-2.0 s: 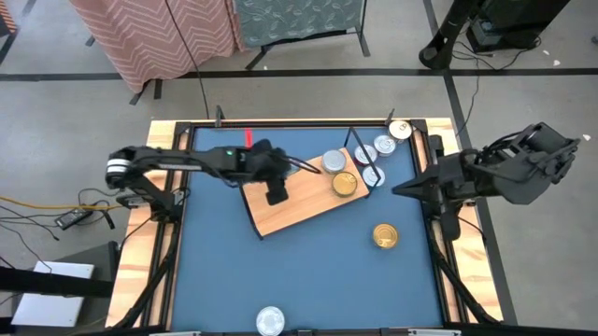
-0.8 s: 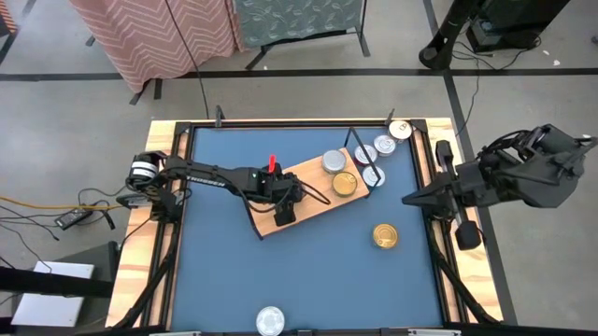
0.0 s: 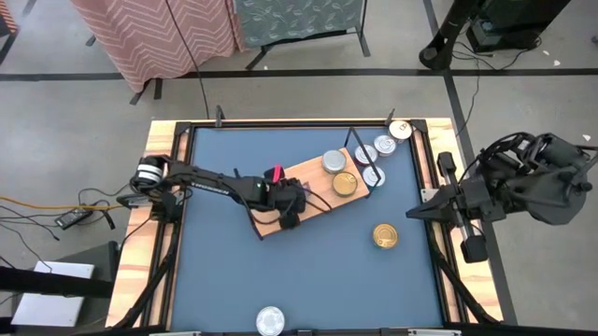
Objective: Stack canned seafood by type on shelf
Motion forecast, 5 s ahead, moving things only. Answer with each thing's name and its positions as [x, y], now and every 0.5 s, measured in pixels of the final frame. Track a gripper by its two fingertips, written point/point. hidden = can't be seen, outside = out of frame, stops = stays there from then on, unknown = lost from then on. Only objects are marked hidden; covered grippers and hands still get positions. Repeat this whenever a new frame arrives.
purple can with pale gold lid: [299, 189] [301, 197] [301, 197] [299, 198] [296, 199] [296, 200] [296, 200] [297, 202] [297, 200] [298, 197] [300, 196]
robot's left gripper: [290, 191]/[294, 203] [291, 200]/[293, 211] [290, 199]/[293, 210] [287, 197]/[289, 208] [283, 198]/[282, 209] [291, 196]/[289, 213] [289, 198]/[288, 216] [287, 204]/[287, 218] [288, 201]/[287, 212] [285, 180]/[283, 190] [287, 178]/[283, 194]
robot's right gripper: [406, 216]/[406, 215] [410, 218]/[410, 218] [411, 219]/[410, 219] [414, 222]/[414, 221] [417, 222]/[417, 222] [418, 222]/[417, 222] [422, 227]/[422, 227] stops

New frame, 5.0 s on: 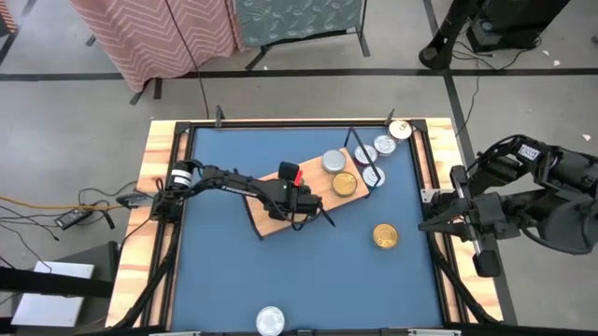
robot's left gripper: [287, 178]/[283, 194] [287, 191]/[284, 210] [287, 192]/[285, 210] [288, 192]/[285, 210] [299, 190]/[299, 208] [317, 206]/[317, 208] [343, 184]/[343, 184] [341, 176]/[342, 176] [317, 204]/[317, 204] [310, 201]/[310, 201] [297, 202]/[297, 202]
robot's right gripper: [418, 227]/[418, 227] [418, 226]/[418, 225] [418, 226]/[418, 225] [420, 231]/[420, 231] [421, 232]/[421, 231] [417, 223]/[417, 223] [436, 153]/[436, 153] [438, 139]/[438, 139] [447, 138]/[447, 138] [447, 139]/[447, 139] [448, 150]/[448, 149]

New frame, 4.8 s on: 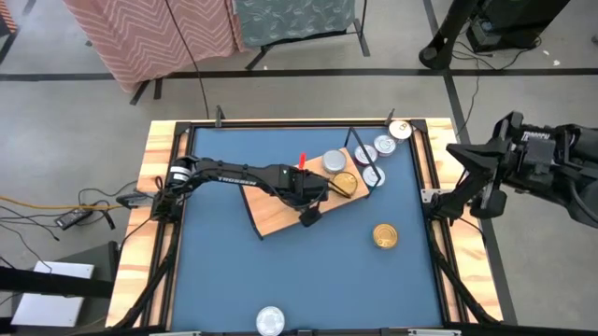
purple can with pale gold lid: hidden hidden hidden [291, 194] [291, 194] [291, 194] [291, 194] [289, 194] [287, 194] [272, 193] [265, 190]
robot's left gripper: [302, 201]/[302, 201] [289, 201]/[289, 201] [303, 198]/[303, 198] [267, 139]/[267, 139] [279, 162]/[279, 162] [287, 183]/[288, 183] [294, 194]/[294, 194] [291, 194]/[291, 194] [279, 193]/[279, 193] [264, 192]/[264, 192] [267, 186]/[267, 186]
robot's right gripper: [446, 147]/[447, 146] [448, 151]/[448, 151] [448, 151]/[449, 151] [451, 155]/[451, 155] [451, 164]/[451, 163] [452, 164]/[452, 163] [452, 169]/[452, 168] [454, 169]/[454, 168] [455, 170]/[455, 169] [455, 170]/[455, 170] [454, 180]/[454, 180]

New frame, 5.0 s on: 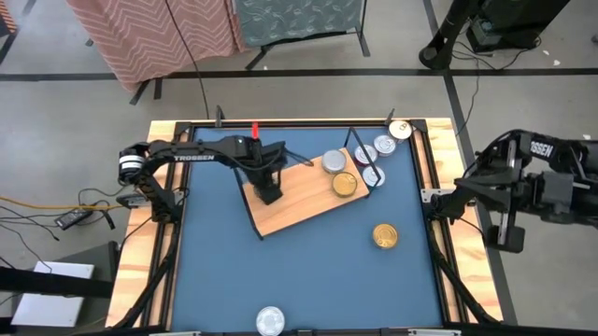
silver can: [334, 161] [334, 161] [334, 161] [334, 161] [334, 161] [324, 169] [311, 174] [312, 174] [323, 170] [336, 165] [335, 166]
robot's left gripper: [267, 186]/[267, 186] [315, 163]/[315, 163] [333, 159]/[333, 159] [329, 160]/[330, 160] [326, 162]/[327, 163] [315, 175]/[315, 175] [299, 182]/[299, 182] [288, 186]/[288, 187] [318, 166]/[318, 166] [334, 167]/[334, 167] [334, 169]/[334, 169]
robot's right gripper: [454, 180]/[454, 180] [454, 183]/[454, 183] [456, 180]/[456, 179] [459, 179]/[459, 178] [460, 181]/[460, 181] [462, 187]/[462, 187] [473, 208]/[474, 207] [476, 210]/[476, 209] [476, 210]/[476, 209] [476, 222]/[476, 221] [476, 224]/[477, 224]

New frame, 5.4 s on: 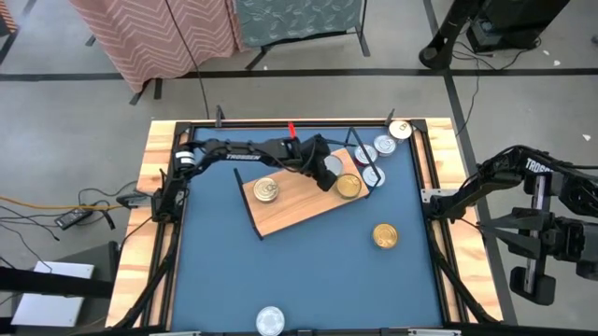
silver can: [331, 167] [315, 176] [302, 181] stops
gold can: [349, 186] [349, 186] [349, 186] [349, 186] [349, 186] [349, 186] [347, 187] [341, 184] [335, 182] [331, 180] [330, 181]
robot's left gripper: [325, 174]/[325, 175] [305, 182]/[305, 183] [295, 186]/[295, 186] [298, 180]/[298, 180] [336, 178]/[336, 178] [350, 185]/[350, 185] [344, 191]/[344, 191] [326, 198]/[326, 198] [320, 192]/[320, 192] [333, 174]/[333, 174] [364, 160]/[364, 160]

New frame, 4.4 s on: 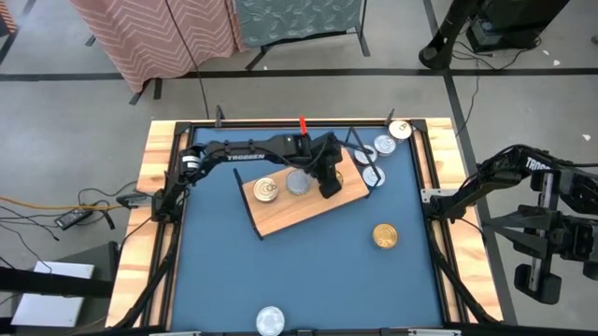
robot's left gripper: [334, 177]/[334, 177] [355, 165]/[355, 165] [336, 132]/[336, 132] [300, 147]/[300, 148] [314, 142]/[314, 142] [320, 139]/[320, 140] [320, 143]/[320, 143] [321, 158]/[320, 158] stops
robot's right gripper: [481, 223]/[482, 222] [476, 222]/[476, 221] [451, 181]/[451, 180] [437, 150]/[437, 148] [431, 201]/[430, 201] [412, 224]/[412, 223] [437, 173]/[437, 172] [428, 136]/[429, 135] [414, 173]/[414, 173] [401, 191]/[401, 191] [422, 132]/[422, 132]

